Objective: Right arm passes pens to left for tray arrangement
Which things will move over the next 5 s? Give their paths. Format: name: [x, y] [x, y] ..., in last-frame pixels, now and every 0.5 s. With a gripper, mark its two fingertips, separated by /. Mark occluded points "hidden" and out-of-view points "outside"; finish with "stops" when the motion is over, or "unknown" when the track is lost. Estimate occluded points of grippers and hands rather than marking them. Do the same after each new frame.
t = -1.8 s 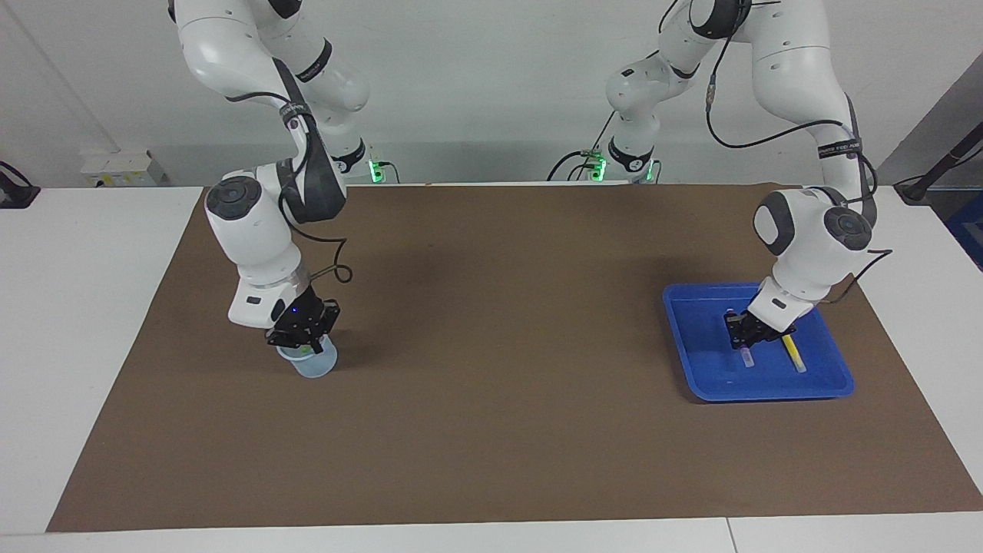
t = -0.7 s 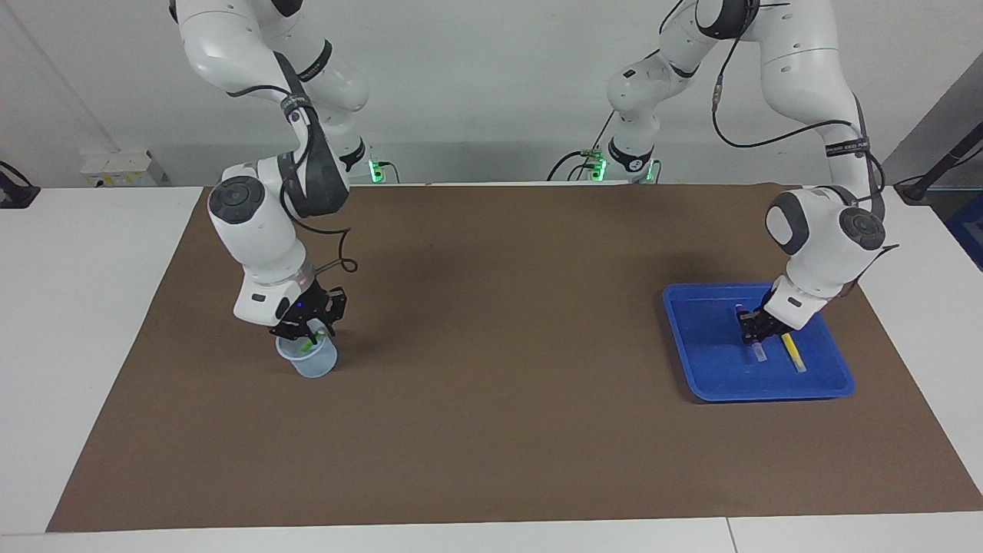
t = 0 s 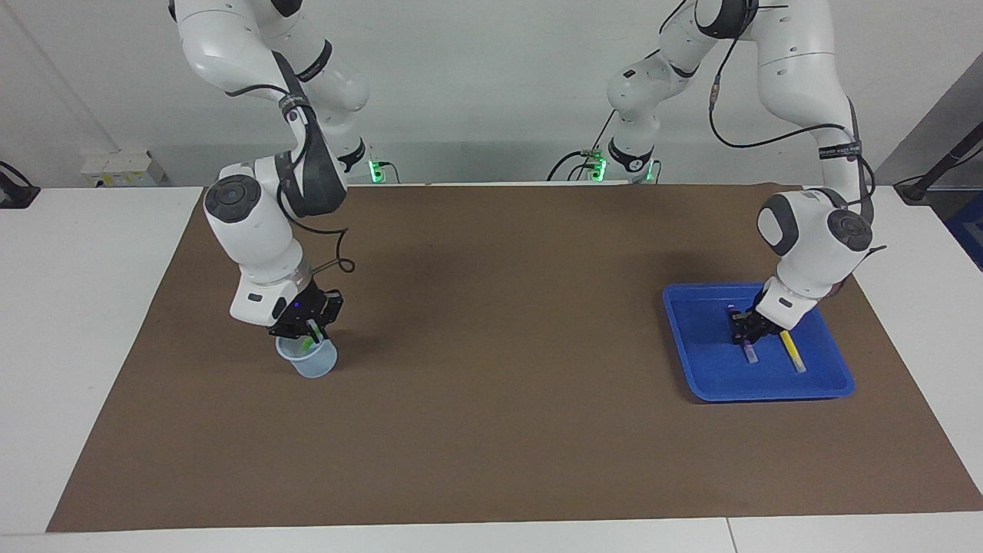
robot's left gripper: [738, 343]/[750, 342] [725, 341]/[764, 340] [737, 344]/[777, 342] [752, 340]/[795, 337] [755, 339]/[799, 336] [757, 338]/[800, 335] [773, 337]/[814, 329] [764, 332]/[799, 318] [755, 326]/[784, 308] [744, 324]/[769, 305] [736, 321]/[759, 301]

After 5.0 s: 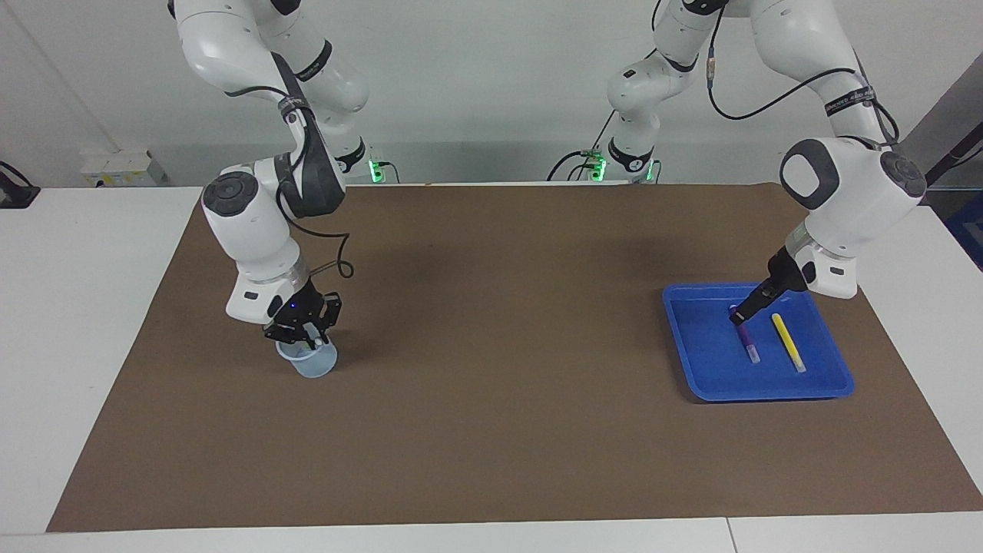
green pen: [312, 346] [312, 346] [301, 336] [325, 306] [396, 277] [486, 265] [531, 266] [550, 262] [558, 262] stops
robot's left gripper: [736, 321]/[759, 301] [733, 316]/[753, 296] [725, 314]/[742, 291] [706, 304]/[708, 276] [674, 294]/[660, 255] [629, 289]/[615, 246] [584, 294]/[569, 250] [561, 297]/[547, 258] [555, 283]/[548, 264] [573, 272]/[565, 249] [574, 291]/[560, 263]
robot's right gripper: [314, 347]/[323, 343] [313, 348]/[323, 343] [291, 327]/[301, 323] [314, 294]/[325, 289] [395, 278]/[405, 275] [476, 263]/[486, 260] [524, 263]/[533, 261] [535, 259]/[544, 257] stops

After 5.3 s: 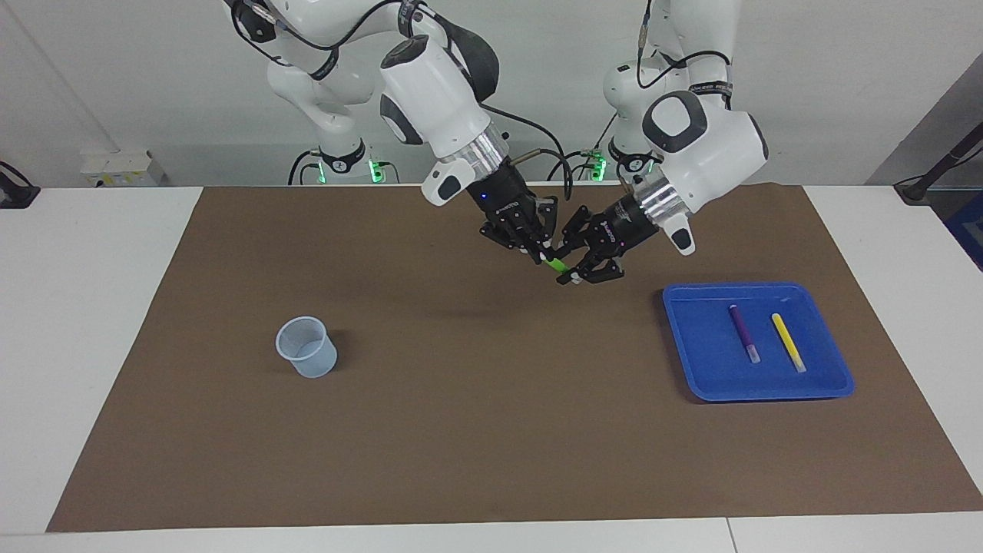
green pen: [559, 266] [568, 267] [597, 272] [639, 276] [689, 279] [732, 297] [726, 320] [720, 325] [713, 331] stops
robot's left gripper: [560, 284]/[551, 264] [559, 279]/[555, 271] [595, 284]/[592, 277] [637, 287]/[638, 282] [684, 287]/[689, 285] [727, 301]/[735, 301] [720, 329]/[727, 329] [715, 333]/[721, 333] [708, 339]/[714, 339] stops
robot's right gripper: [542, 262]/[551, 259] [543, 261]/[552, 259] [532, 265]/[558, 258] [484, 267]/[533, 256] [407, 259]/[458, 247] [316, 242]/[371, 230] [300, 231]/[355, 220] [285, 226]/[341, 215] [283, 224]/[339, 213] [275, 217]/[331, 207] [275, 216]/[331, 207]

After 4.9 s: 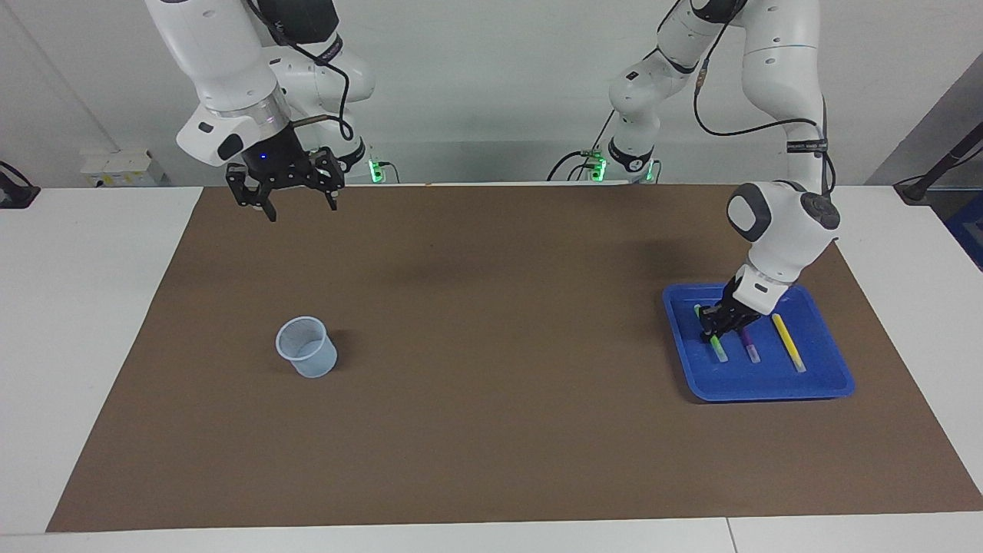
robot's left gripper: [706, 342]/[712, 341] [704, 342]/[713, 341] [695, 340]/[726, 338] [700, 337]/[736, 335] [718, 328]/[757, 327] [734, 322]/[776, 321] [745, 297]/[791, 296] [757, 266]/[810, 264] [762, 222]/[815, 219] stops
robot's right gripper: [276, 216]/[332, 206] [274, 217]/[330, 207] [268, 217]/[324, 208] [255, 221]/[311, 213] stops

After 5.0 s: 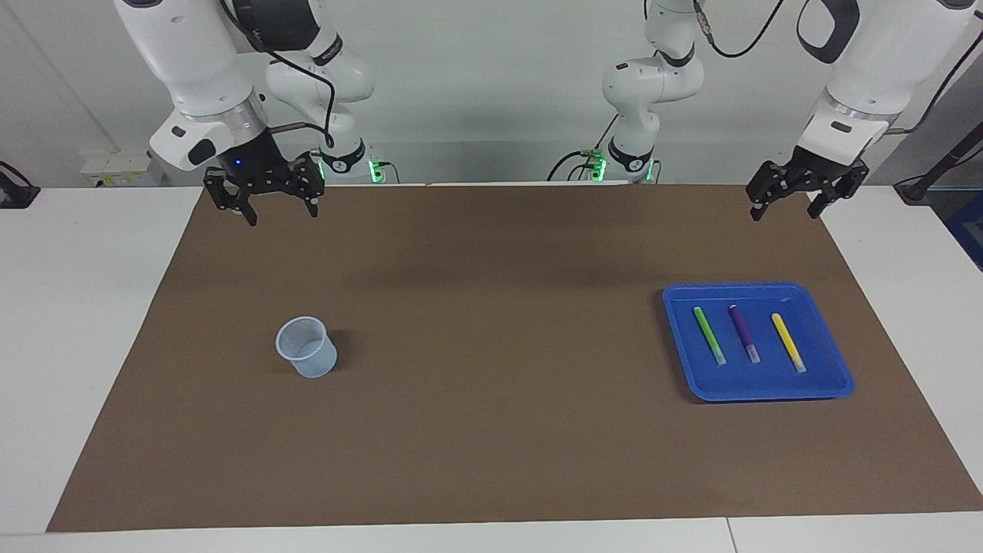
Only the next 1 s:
robot's left gripper: [758, 217]/[812, 214] [741, 209]/[797, 208] [739, 206]/[795, 206]

